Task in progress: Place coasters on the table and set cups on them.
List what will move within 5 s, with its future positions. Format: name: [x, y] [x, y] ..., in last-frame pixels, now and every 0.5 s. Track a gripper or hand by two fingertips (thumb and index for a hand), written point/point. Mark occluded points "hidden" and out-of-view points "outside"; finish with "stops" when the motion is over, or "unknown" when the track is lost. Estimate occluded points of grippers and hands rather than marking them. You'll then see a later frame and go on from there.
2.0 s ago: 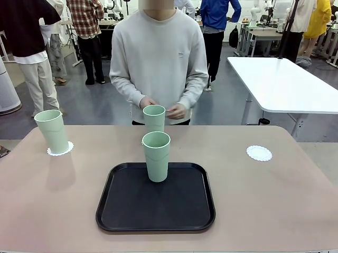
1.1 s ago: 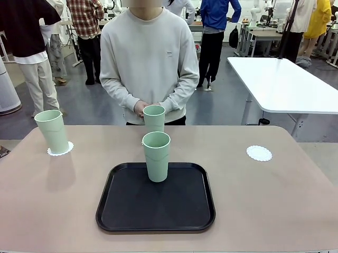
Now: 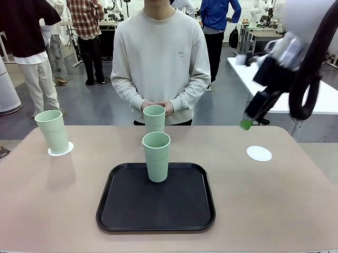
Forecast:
hand on the left: [158, 103]/[161, 110] [160, 104]/[164, 111] [161, 104]/[166, 112] [162, 104]/[168, 112] stops
robot's right gripper: [254, 122]/[241, 129] [237, 127]/[225, 139] [230, 122]/[221, 134] [196, 114]/[198, 129] [191, 137]/[202, 155] [188, 136]/[192, 154] [188, 136]/[192, 154] [188, 140]/[190, 157] [179, 150]/[181, 166] [171, 153]/[173, 170] [166, 154]/[169, 171]

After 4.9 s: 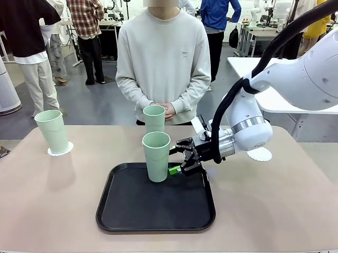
light green cup: [157, 156] [154, 157] [153, 156] [153, 156] [151, 155] [151, 155] [157, 142] [167, 120] [177, 98] [212, 86] [253, 77]
robot's right gripper: [166, 154]/[169, 171] [161, 154]/[164, 172] [158, 154]/[162, 171] [157, 154]/[161, 171] [152, 154]/[156, 171] [149, 155]/[152, 172] [144, 158]/[146, 168] [145, 152]/[148, 166] [164, 109]/[164, 120] [179, 94]/[177, 103] [230, 85]/[232, 93]

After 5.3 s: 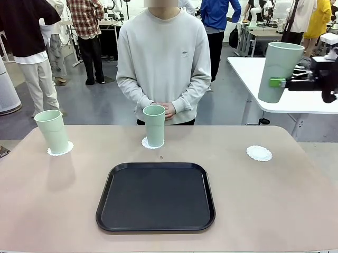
light green cup: [278, 72] [283, 76] [284, 90] [280, 114] [272, 121] [269, 124] [268, 128] [267, 132] [265, 133] stops
robot's right gripper: [267, 75]/[269, 82] [276, 82]/[276, 89] [275, 83]/[276, 91] [269, 117]/[277, 129] [261, 121]/[268, 132] [259, 125]/[265, 134] [260, 128]/[266, 137] [258, 131]/[263, 140] [255, 132]/[261, 141] [254, 134]/[260, 143] [255, 135]/[262, 145]

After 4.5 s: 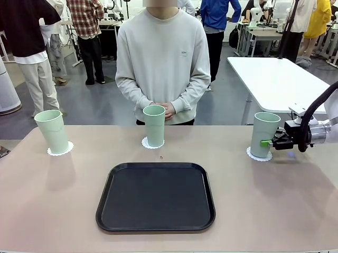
robot's right gripper: [254, 134]/[260, 143] [255, 135]/[262, 145] [258, 136]/[266, 147] [262, 135]/[270, 146] [273, 133]/[280, 145] [301, 117]/[300, 122] [301, 112]/[289, 112] [305, 107]/[288, 109] [306, 108]/[289, 109] [305, 108]/[289, 109] outside/[328, 127]

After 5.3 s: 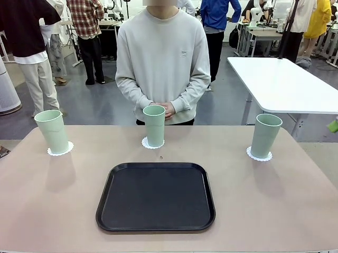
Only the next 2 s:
robot's right gripper: outside/[332, 130] outside outside outside outside

